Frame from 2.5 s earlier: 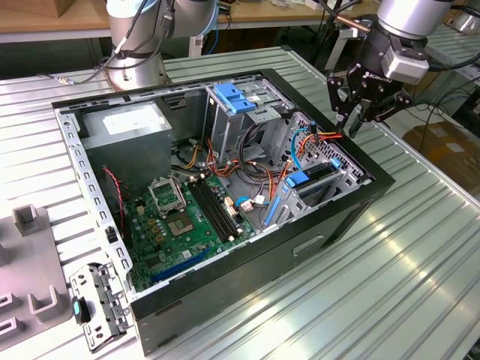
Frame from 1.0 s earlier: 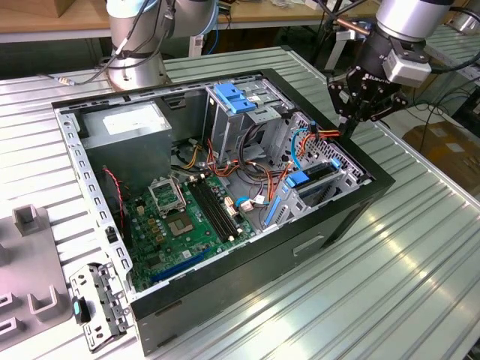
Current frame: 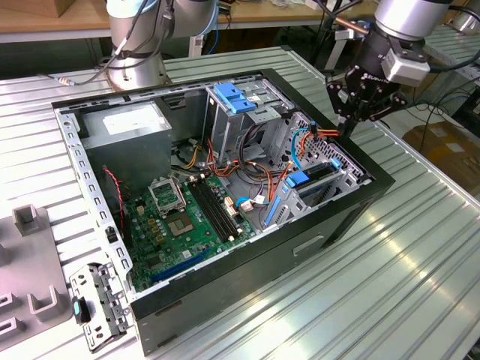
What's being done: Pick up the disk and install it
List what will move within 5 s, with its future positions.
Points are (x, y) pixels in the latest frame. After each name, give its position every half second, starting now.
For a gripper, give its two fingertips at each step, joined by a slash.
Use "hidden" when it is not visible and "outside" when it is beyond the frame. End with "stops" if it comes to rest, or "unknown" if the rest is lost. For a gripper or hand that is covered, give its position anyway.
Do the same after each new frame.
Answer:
black SATA power cable connector: (343, 133) (343, 134) (342, 134) (341, 135) (339, 136) (337, 137) (334, 138) (332, 138) stops
gripper: (342, 130)/(345, 131) (342, 129)/(346, 130) (340, 130)/(343, 131) (339, 131)/(343, 132) (338, 131)/(342, 132) (334, 133)/(338, 134) (334, 133)/(338, 134) (333, 134)/(337, 135) stops

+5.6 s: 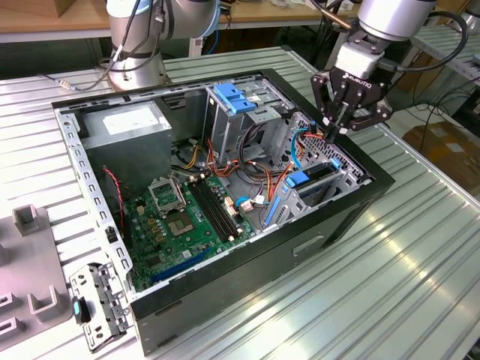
black SATA power cable connector: (328, 139) (327, 139) (327, 140) (326, 140) (326, 140) (325, 140) (324, 146) (323, 150) (322, 152) stops
gripper: (329, 136)/(332, 138) (329, 136)/(332, 138) (329, 137)/(332, 139) (328, 137)/(331, 139) (328, 137)/(331, 140) (328, 137)/(331, 140) (325, 141)/(328, 144) (327, 148)/(330, 151) (325, 151)/(328, 153) stops

